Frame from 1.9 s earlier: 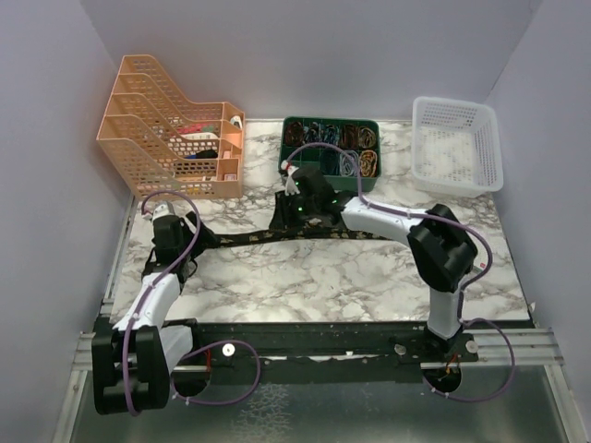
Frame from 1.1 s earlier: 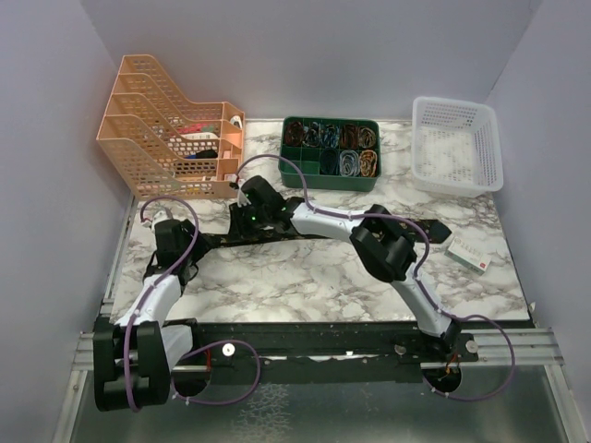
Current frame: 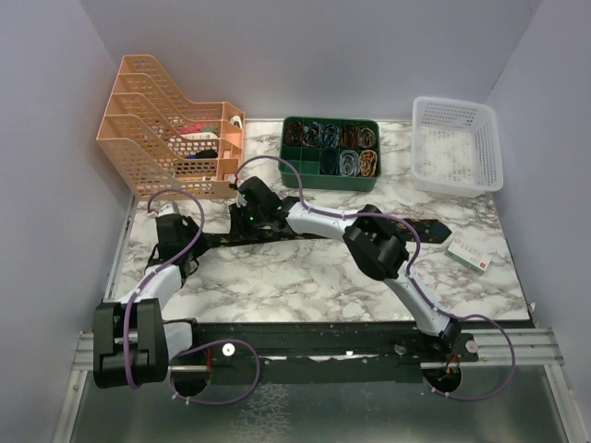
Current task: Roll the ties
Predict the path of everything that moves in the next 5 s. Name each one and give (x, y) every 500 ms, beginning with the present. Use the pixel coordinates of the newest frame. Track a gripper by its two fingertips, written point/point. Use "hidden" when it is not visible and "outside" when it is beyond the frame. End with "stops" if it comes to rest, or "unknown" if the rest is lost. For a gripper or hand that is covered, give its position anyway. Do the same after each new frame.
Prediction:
robot's left gripper: (199, 243)/(209, 237) (199, 240)/(208, 234) (203, 239)/(205, 238) (204, 235)/(205, 234) (209, 231)/(209, 231) stops

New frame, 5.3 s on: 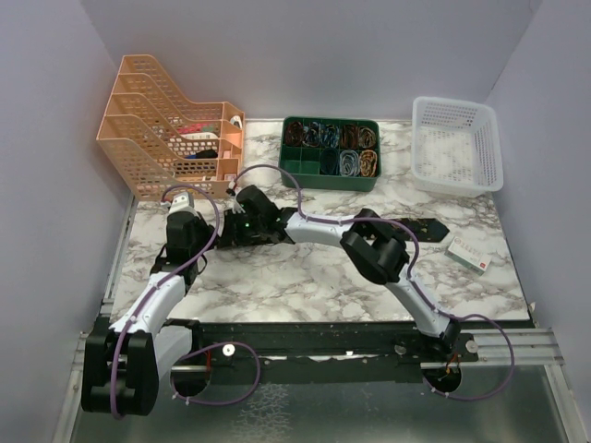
robot's left gripper: (213, 230)/(213, 230) (212, 231)/(212, 231) (211, 230)/(211, 230) (215, 230)/(215, 230) (222, 229)/(222, 229) (234, 226)/(234, 226) (237, 229)/(237, 229) (244, 232)/(245, 232) (242, 236)/(249, 236) (236, 226)/(250, 227) (227, 224)/(245, 224)
robot's right gripper: (218, 248)/(219, 248) (218, 244)/(220, 244) (229, 253)/(230, 252) (237, 232)/(238, 232) (242, 236)/(244, 235) (241, 236)/(243, 236) (245, 234)/(248, 233) (252, 227)/(256, 227) stops

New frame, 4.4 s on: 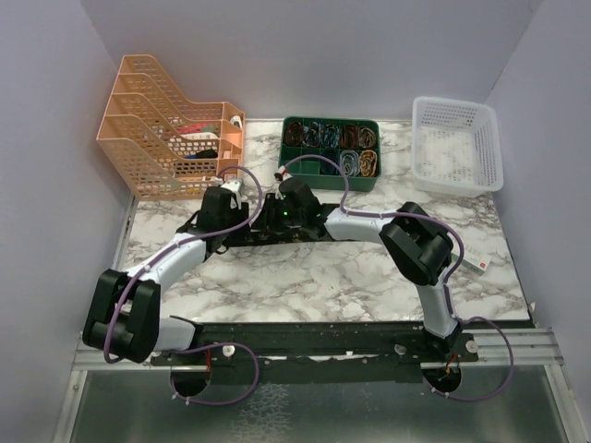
robot's left gripper: (237, 229)/(250, 230) (228, 225)/(245, 225) (207, 224)/(226, 218) (202, 239)/(218, 227) (211, 242)/(224, 229) (217, 245)/(229, 233) (225, 243)/(232, 237) (229, 239)/(232, 236) (229, 236)/(229, 236) stops
robot's right gripper: (252, 227)/(256, 227) (251, 228)/(257, 228) (236, 210)/(243, 206) (237, 231)/(242, 229) (241, 236)/(244, 234) (244, 240)/(246, 238) (244, 240)/(246, 238) (244, 239)/(246, 238) (244, 240)/(249, 237) (252, 225)/(258, 222) (245, 236)/(257, 222)

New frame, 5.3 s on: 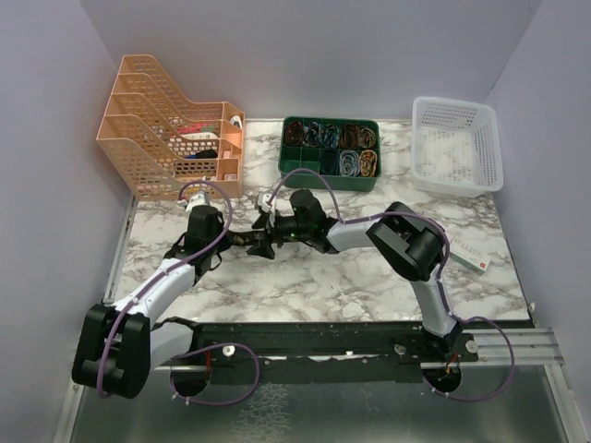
robot's left gripper: (227, 235)/(228, 235) (226, 231)/(227, 231) (224, 232)/(225, 231) (226, 231)/(227, 231) (231, 231)/(232, 231) (235, 228)/(236, 228) (239, 231)/(240, 231) (249, 230)/(250, 230) (254, 236)/(256, 236) (253, 237)/(262, 237) (255, 225)/(276, 227)
robot's right gripper: (247, 252)/(251, 228) (249, 250)/(254, 232) (250, 231)/(252, 230) (254, 233)/(257, 232) (256, 234)/(258, 233) (256, 234)/(258, 234) (255, 235)/(257, 236) (257, 235)/(258, 236) (258, 233)/(261, 234) (274, 221)/(279, 222) (284, 216)/(295, 216)

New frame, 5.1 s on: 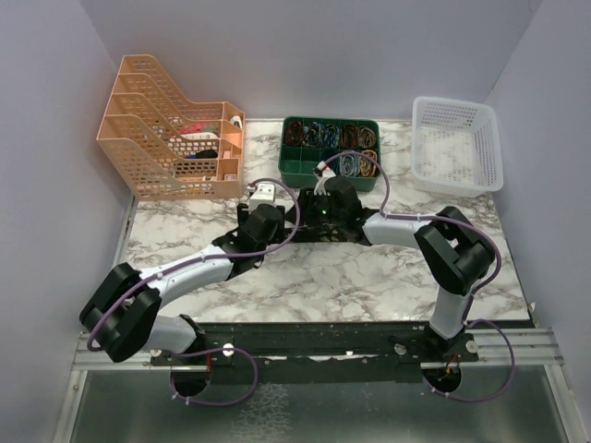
robot's left gripper: (255, 223)/(277, 225) (211, 221)/(235, 210) (208, 235)/(227, 220) (206, 236)/(225, 222) (204, 238)/(223, 224) (204, 238)/(223, 224) (204, 239)/(224, 225) (205, 243)/(224, 228) (207, 240)/(226, 226) (211, 241)/(229, 228) (219, 239)/(235, 228)
robot's right gripper: (285, 216)/(295, 215) (264, 224)/(276, 204) (251, 244)/(253, 215) (243, 248)/(243, 222) (241, 247)/(241, 229) (240, 245)/(241, 233) (241, 251)/(245, 223) (244, 231)/(261, 209) (250, 227)/(264, 225) (253, 230)/(262, 229) (256, 230)/(263, 230)

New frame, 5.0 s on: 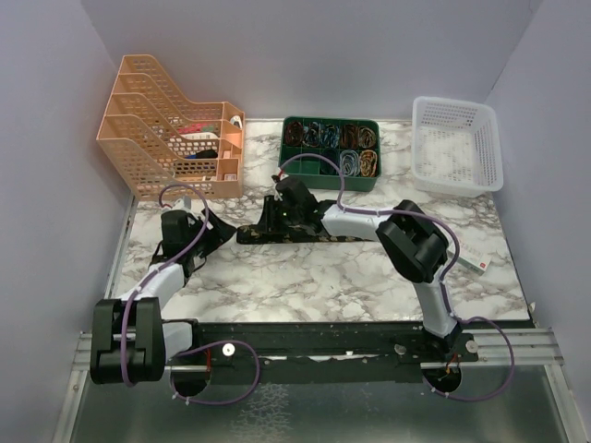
robot's left gripper: (219, 239)/(235, 228) (225, 241)/(240, 230) (233, 238)/(243, 231) (234, 237)/(243, 231) (232, 235)/(245, 227) (235, 236)/(245, 231) (239, 237)/(246, 234) (241, 238)/(249, 234) (245, 237)/(246, 236) (246, 234)/(247, 233) (246, 232)/(249, 231)
robot's right gripper: (256, 230)/(263, 230) (259, 234)/(265, 234) (255, 237)/(261, 237) (255, 237)/(260, 238) (257, 237)/(263, 237) (259, 236)/(264, 236) (259, 235)/(264, 236) (259, 235)/(264, 236) (258, 236)/(264, 236) (258, 233)/(266, 234) (274, 219)/(284, 220)

